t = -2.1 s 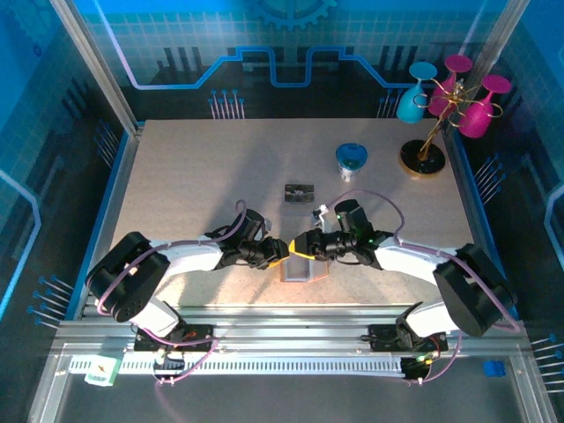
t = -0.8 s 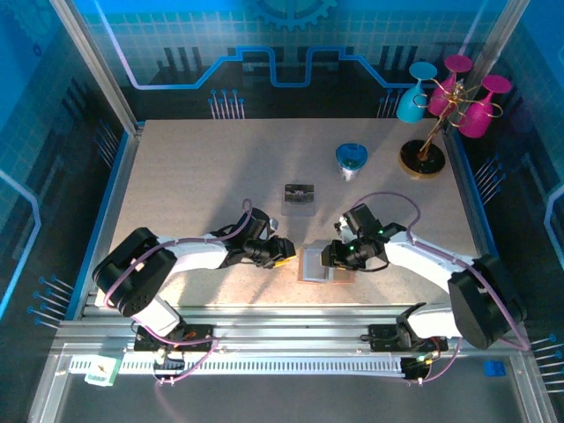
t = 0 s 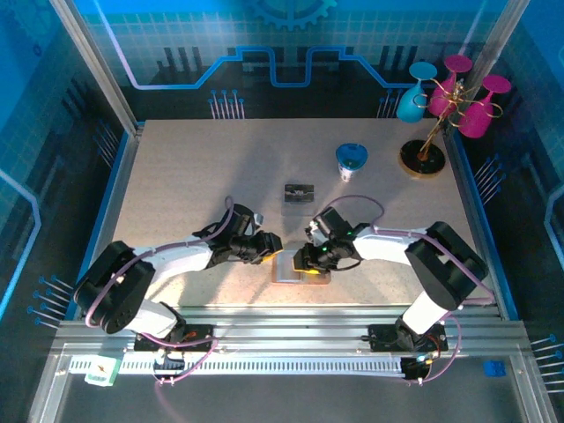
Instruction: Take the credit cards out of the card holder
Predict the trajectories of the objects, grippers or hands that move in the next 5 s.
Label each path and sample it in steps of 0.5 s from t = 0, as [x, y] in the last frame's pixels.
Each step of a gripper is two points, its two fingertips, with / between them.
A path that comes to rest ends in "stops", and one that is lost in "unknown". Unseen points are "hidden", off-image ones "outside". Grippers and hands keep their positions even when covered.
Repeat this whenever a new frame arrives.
robot's left gripper: [276, 253]/[282, 249] [267, 255]/[274, 251] [266, 258]/[273, 254] [266, 259]/[273, 255] [270, 257]/[277, 252] [273, 260]/[281, 255] [278, 266]/[280, 264] stops
robot's right gripper: [296, 268]/[305, 270] [284, 262]/[292, 263] [280, 266]/[285, 268] [284, 267]/[289, 268] [285, 266]/[289, 268] [285, 266]/[290, 268] [285, 265]/[290, 267] [283, 259]/[288, 262] [277, 245]/[280, 248] [278, 241]/[279, 245] [282, 234]/[284, 238]

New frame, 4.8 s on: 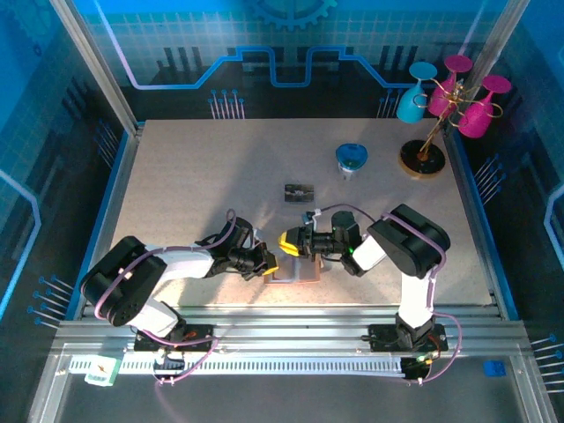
robot's left gripper: [277, 267]/[277, 267] [280, 261]/[282, 260] [294, 255]/[303, 249] [308, 264]/[320, 259] [307, 254]/[318, 249] [276, 252]/[286, 246] [274, 259]/[277, 257] [276, 263]/[277, 263] stops
robot's right gripper: [279, 241]/[280, 244] [293, 225]/[298, 228] [331, 234]/[337, 237] [339, 237]/[346, 240] [338, 240]/[344, 243] [304, 247]/[310, 249] [288, 254]/[294, 255] [286, 257]/[291, 258] [287, 261]/[292, 262] stops

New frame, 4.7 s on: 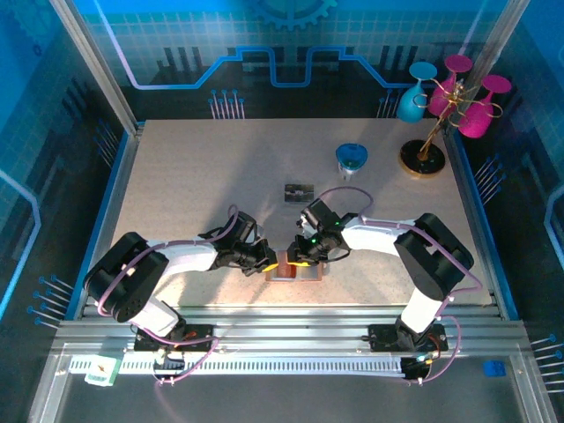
red VIP credit card: [286, 264] [287, 264] [287, 264] [287, 264] [286, 264] [288, 264] [289, 263] [292, 263] [297, 262] [300, 259] [302, 256]
robot's right gripper: [289, 262]/[295, 263] [288, 257]/[294, 258] [296, 264]/[301, 265] [295, 263]/[300, 265] [294, 263]/[299, 265] [294, 264]/[299, 266] [295, 263]/[297, 264] [298, 262]/[299, 262] [302, 261]/[303, 261] [304, 258]/[305, 259] [305, 253]/[306, 254]

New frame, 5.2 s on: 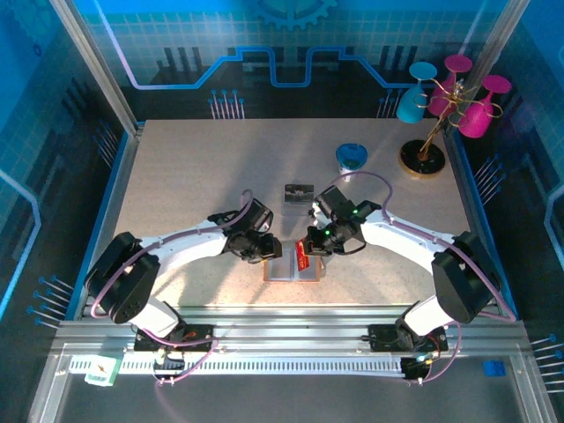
red VIP credit card: [302, 255] [301, 248] [307, 230] [310, 214] [306, 200] [302, 193] [300, 197] [299, 201] stops
robot's left gripper: [270, 258]/[278, 256] [267, 249]/[278, 246] [266, 247]/[278, 244] [260, 248]/[272, 246] [247, 246]/[260, 243] [244, 248]/[257, 245] stops
robot's right gripper: [306, 253]/[307, 253] [306, 246]/[306, 246] [310, 229]/[310, 229] [314, 208]/[314, 208] [308, 189]/[308, 189] [305, 191]/[305, 191] [303, 199]/[303, 199] [302, 204]/[302, 202] [301, 204]/[302, 197] [302, 204]/[303, 192] [301, 214]/[304, 186]

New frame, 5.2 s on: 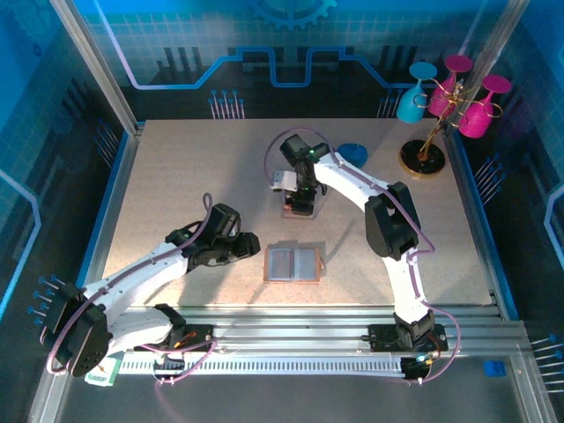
robot's left gripper: [243, 251]/[256, 247] [242, 253]/[255, 248] [242, 253]/[255, 248] [242, 252]/[255, 248] [244, 253]/[257, 249] [252, 253]/[263, 249] [260, 256]/[264, 255] [262, 259]/[264, 258] [262, 263]/[263, 262] stops
robot's right gripper: [301, 210]/[305, 182] [302, 197]/[307, 168] [300, 191]/[306, 162] [301, 197]/[306, 168] [301, 199]/[308, 171] [289, 208]/[303, 189] [285, 235]/[299, 230] [279, 252]/[280, 252] [276, 263]/[281, 263] [276, 266]/[282, 266] [276, 268]/[286, 268]

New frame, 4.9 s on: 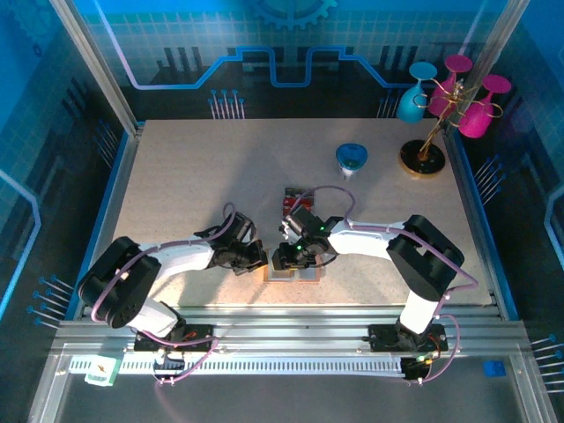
robot's left gripper: [266, 264]/[266, 264] [266, 264]/[266, 264] [267, 264]/[267, 264] [266, 262]/[268, 261] [273, 255]/[277, 253] [278, 261]/[283, 257] [281, 262]/[285, 259] [282, 262]/[287, 259] [292, 259]/[297, 256] [300, 266]/[310, 261] [303, 268]/[315, 261]
robot's right gripper: [276, 268]/[285, 268] [277, 267]/[290, 267] [281, 268]/[294, 268] [282, 271]/[296, 271] [282, 271]/[296, 271] [281, 271]/[295, 271] [280, 264]/[293, 265] [291, 251]/[304, 252] [307, 245]/[320, 247] [317, 246]/[330, 249] [322, 251]/[335, 254]

